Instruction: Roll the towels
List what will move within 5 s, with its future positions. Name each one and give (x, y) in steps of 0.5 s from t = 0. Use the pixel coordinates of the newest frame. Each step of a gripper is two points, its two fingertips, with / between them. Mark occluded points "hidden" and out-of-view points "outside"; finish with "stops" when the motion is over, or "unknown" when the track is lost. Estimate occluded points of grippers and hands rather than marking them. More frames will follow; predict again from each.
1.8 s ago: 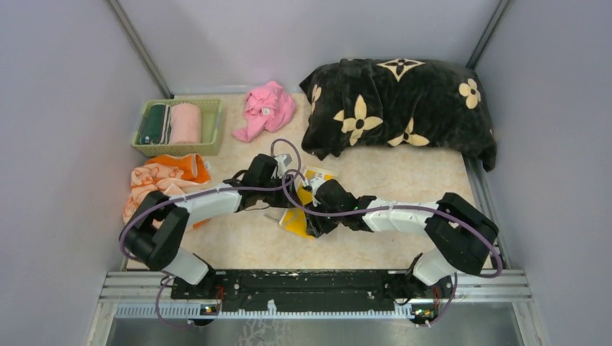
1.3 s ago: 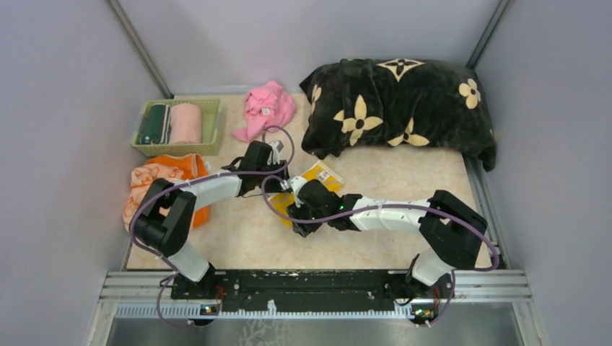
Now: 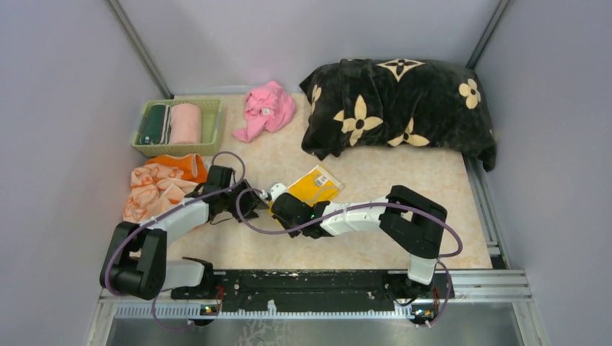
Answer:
robot's left gripper: (258, 214)/(267, 206) (262, 220)/(269, 212) (270, 214)/(270, 214) (258, 211)/(265, 205) (257, 217)/(266, 212) (265, 224)/(273, 218) (271, 219)/(277, 214) (275, 215)/(281, 211) stops

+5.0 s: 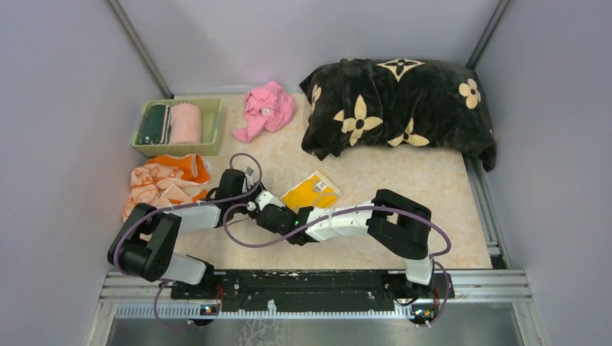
yellow towel: (305, 201) (304, 205) (300, 209) (302, 212) (304, 212) stops
robot's left gripper: (277, 212)/(283, 207) (273, 211)/(278, 208) (258, 211)/(268, 205) (267, 223)/(276, 216) (277, 220)/(284, 213) (277, 219)/(284, 213) (278, 219)/(284, 213) (278, 219)/(285, 212) (272, 216)/(281, 208) (278, 223)/(287, 214) (288, 219)/(294, 213)
robot's right gripper: (290, 225)/(292, 222) (285, 229)/(286, 228) (289, 232)/(291, 231) (293, 232)/(294, 232) (297, 232)/(298, 232) (295, 217)/(302, 216) (289, 233)/(299, 224) (299, 232)/(300, 231) (297, 228)/(298, 228) (299, 235)/(300, 235) (301, 234)/(305, 235)

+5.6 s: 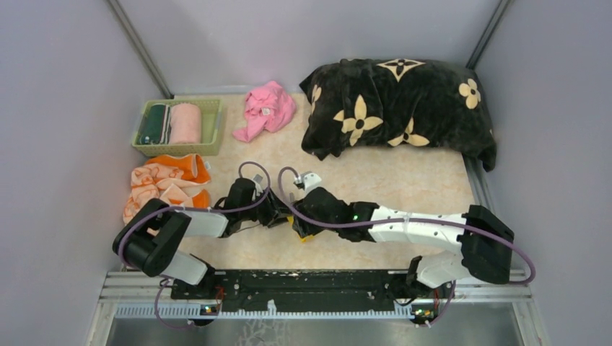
yellow towel: (308, 215) (309, 214) (306, 215) (299, 219) stops
robot's left gripper: (289, 218)/(295, 212) (289, 218)/(294, 212) (286, 219)/(293, 212) (275, 226)/(284, 217) (275, 228)/(285, 219) (284, 218)/(290, 212) (274, 217)/(284, 210) (273, 226)/(283, 219) (286, 223)/(293, 218) stops
robot's right gripper: (294, 225)/(306, 219) (298, 237)/(309, 227) (302, 232)/(306, 228) (291, 237)/(292, 237) (295, 238)/(295, 238) (296, 237)/(297, 237) (296, 237)/(297, 237) (297, 238)/(297, 238) (297, 236)/(301, 238) (295, 226)/(306, 223) (290, 239)/(301, 229)

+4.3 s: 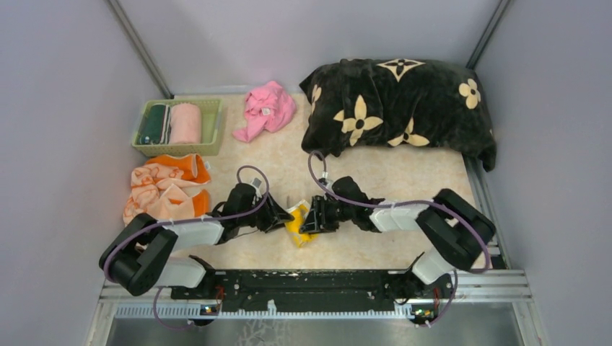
yellow towel: (301, 224) (298, 223) (295, 223) (291, 224) (285, 230) (283, 233) (286, 231) (282, 231) stops
robot's left gripper: (286, 223)/(293, 217) (285, 223)/(291, 217) (284, 224)/(290, 218) (278, 227)/(286, 218) (269, 231)/(278, 221) (270, 223)/(279, 214) (274, 218)/(279, 214) (272, 216)/(276, 213) (272, 216)/(276, 213) (265, 218)/(277, 209) (260, 223)/(274, 211)
robot's right gripper: (300, 231)/(308, 231) (288, 234)/(301, 226) (295, 241)/(305, 230) (295, 237)/(300, 231) (284, 242)/(287, 240) (284, 245)/(286, 244) (285, 241)/(292, 237) (279, 244)/(297, 225) (277, 246)/(290, 231) (285, 241)/(289, 238) (284, 240)/(287, 239)

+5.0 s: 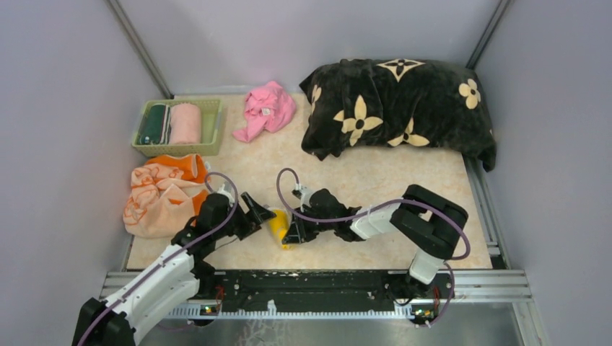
yellow towel: (279, 228) (281, 230) (283, 230) (284, 230) (273, 203) (242, 156) (204, 125) (180, 121) (169, 127) stops
robot's left gripper: (261, 226)/(275, 214) (274, 240)/(282, 228) (276, 237)/(283, 228) (283, 234)/(287, 229) (276, 210)/(278, 208) (237, 153)/(241, 152) (200, 122)/(204, 121) (171, 120)/(174, 119) (163, 133)/(167, 132) (159, 131)/(169, 129) (154, 127)/(172, 125)
robot's right gripper: (284, 241)/(286, 240) (283, 244)/(285, 244) (285, 243)/(287, 244) (286, 243)/(287, 244) (287, 235)/(296, 240) (297, 214)/(313, 212) (312, 219)/(331, 209) (319, 219)/(339, 208) stops

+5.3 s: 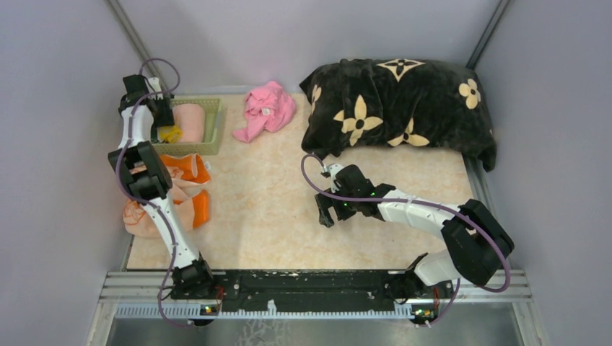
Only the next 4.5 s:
orange patterned towel: (165, 195) (165, 195) (165, 195) (165, 195) (167, 195) (170, 196) (222, 198) (247, 204) (259, 212) (260, 212)
robot's left gripper: (156, 127)/(171, 125) (162, 123)/(172, 124) (160, 123)/(178, 125) (151, 116)/(173, 114) (157, 139)/(179, 130) (193, 207)/(211, 195) (269, 200)/(275, 197) (360, 171)/(369, 170) (277, 168)/(291, 165) (216, 182)/(235, 178)
robot's right gripper: (321, 220)/(341, 209) (321, 221)/(340, 209) (320, 219)/(340, 208) (319, 219)/(339, 207) (318, 211)/(339, 199) (321, 208)/(342, 196) (326, 201)/(349, 191) (352, 186)/(381, 181) (336, 203)/(363, 193) (330, 200)/(352, 193)

